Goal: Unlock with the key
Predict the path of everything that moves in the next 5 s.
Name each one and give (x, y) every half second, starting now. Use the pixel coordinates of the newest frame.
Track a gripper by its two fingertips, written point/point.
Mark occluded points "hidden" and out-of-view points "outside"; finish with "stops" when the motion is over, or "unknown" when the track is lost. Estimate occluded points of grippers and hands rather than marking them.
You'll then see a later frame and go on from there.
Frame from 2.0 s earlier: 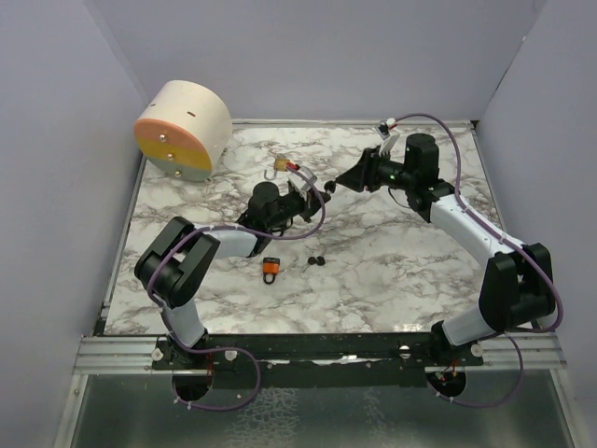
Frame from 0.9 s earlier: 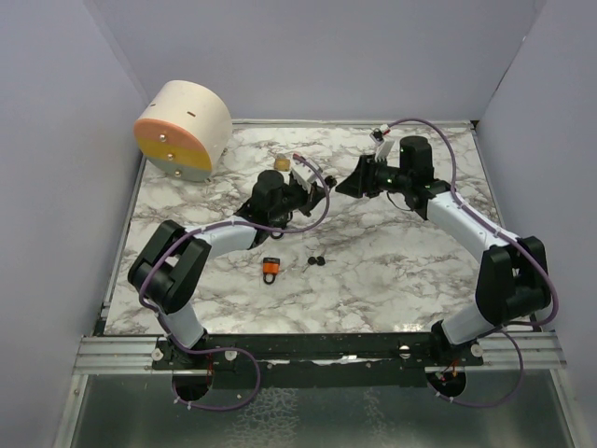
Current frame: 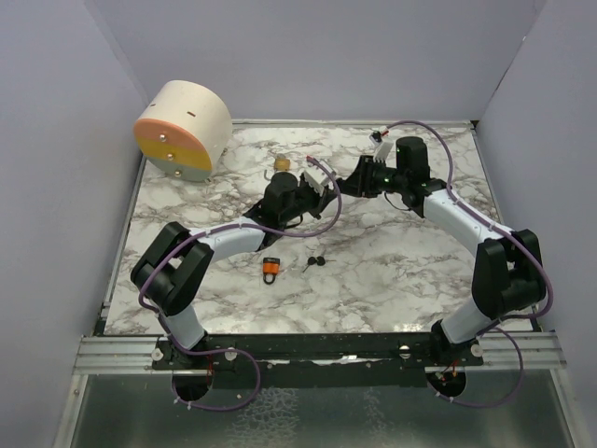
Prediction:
black-headed key set: (338, 184) (338, 184) (339, 183) (338, 184) (333, 187) (334, 203) (334, 202) (335, 198) (333, 200) (326, 184) (343, 186)
robot's left gripper: (336, 194)/(336, 194) (335, 195)/(335, 195) (335, 194)/(335, 194) (319, 167)/(337, 182) (307, 165)/(328, 179) (297, 167)/(318, 181) (305, 184)/(323, 198) (304, 184)/(321, 197) (311, 193)/(325, 206) (311, 189)/(325, 202) (298, 175)/(314, 186)
robot's right gripper: (337, 189)/(342, 188) (340, 187)/(342, 187) (340, 187)/(342, 187) (343, 190)/(344, 190) (340, 190)/(342, 189) (340, 206)/(342, 206) (337, 202)/(338, 202) (342, 201)/(343, 201) (340, 202)/(341, 203) (330, 178)/(331, 179) (346, 186)/(347, 186)

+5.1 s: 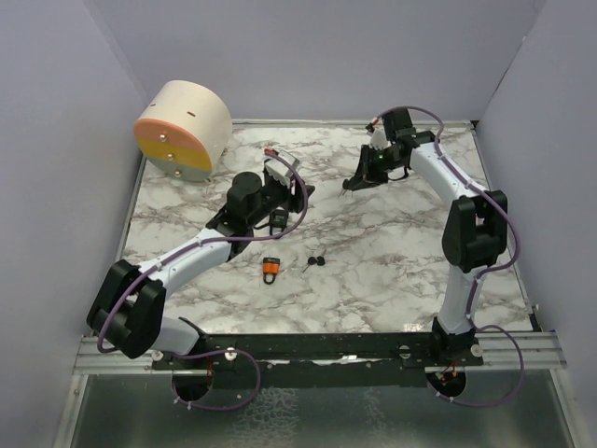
black-headed key set: (346, 187) (365, 190) (340, 189) (330, 177) (324, 166) (324, 172) (330, 180) (333, 184) stops
robot's left gripper: (298, 176)/(314, 187) (304, 180)/(319, 191) (306, 182)/(320, 192) (305, 184)/(319, 195) (302, 181)/(316, 191) (304, 177)/(315, 186) (296, 176)/(308, 183) (272, 191)/(296, 195) (261, 208)/(290, 209) (263, 214)/(291, 214) (266, 215)/(295, 218)
robot's right gripper: (351, 187)/(353, 188) (368, 192)/(369, 193) (345, 192)/(347, 192) (334, 179)/(335, 180) (330, 169)/(331, 169) (331, 176)/(331, 176) (334, 184)/(335, 185) (338, 189)/(338, 189) stops

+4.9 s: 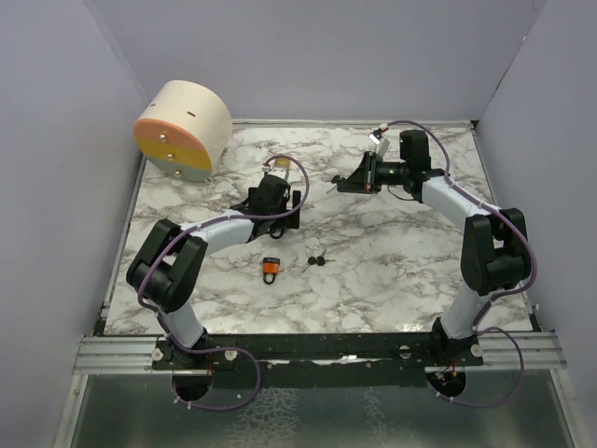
black padlock: (278, 224) (278, 224) (278, 224) (282, 219) (297, 213) (309, 212) (316, 212) (321, 209) stops
robot's left gripper: (266, 215)/(295, 218) (264, 220)/(292, 224) (268, 220)/(289, 223) (278, 213)/(294, 217) (295, 185)/(308, 197) (307, 198)/(316, 213) (314, 201)/(321, 218) (321, 200)/(327, 218) stops
robot's right gripper: (338, 188)/(339, 188) (340, 188)/(340, 188) (340, 189)/(341, 189) (343, 189)/(344, 189) (347, 191)/(348, 191) (348, 193)/(349, 193) (351, 192)/(351, 192) (350, 190)/(351, 191) (346, 194)/(347, 194) stops

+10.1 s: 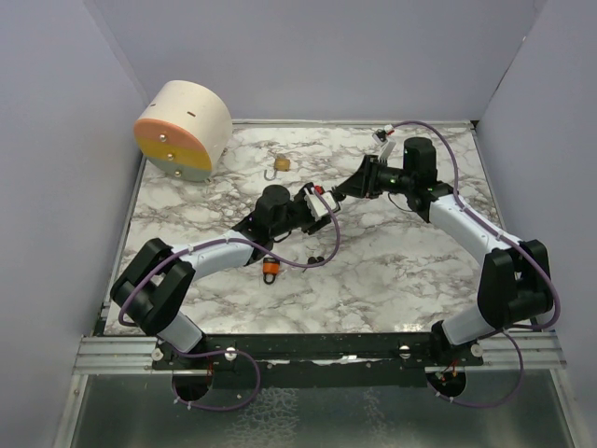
robot's left gripper: (325, 197)/(333, 214) (326, 197)/(334, 213) (326, 196)/(334, 213) (326, 195)/(335, 212) (328, 193)/(338, 209) (327, 188)/(338, 203) stops

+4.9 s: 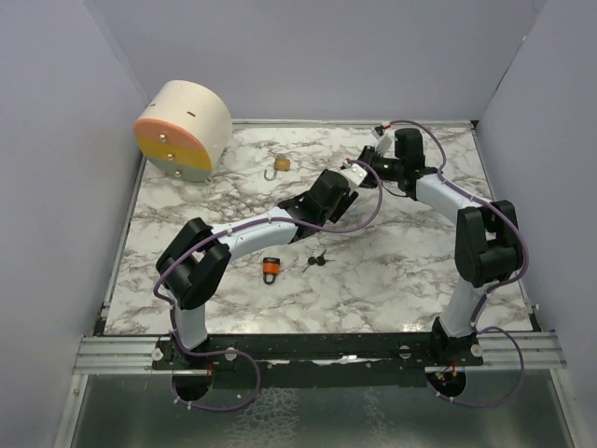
black padlock: hidden hidden hidden hidden hidden hidden (315, 183) (319, 183) (315, 179) (303, 180) (282, 191)
robot's left gripper: (322, 190)/(336, 201) (322, 191)/(336, 202) (322, 191)/(336, 202) (324, 188)/(339, 199) (315, 178)/(331, 186) (290, 168)/(308, 169) (304, 171)/(321, 169) (311, 172)/(327, 170) (312, 167)/(329, 165) (283, 165)/(300, 162) (276, 179)/(293, 178)
robot's right gripper: (336, 181)/(337, 181) (335, 182)/(336, 182) (335, 182)/(336, 183) (332, 180)/(337, 184) (362, 159)/(369, 170) (364, 176)/(376, 184) (333, 196)/(346, 201) (322, 188)/(333, 194) (316, 186)/(326, 193) (330, 180)/(340, 187) (344, 173)/(365, 178)

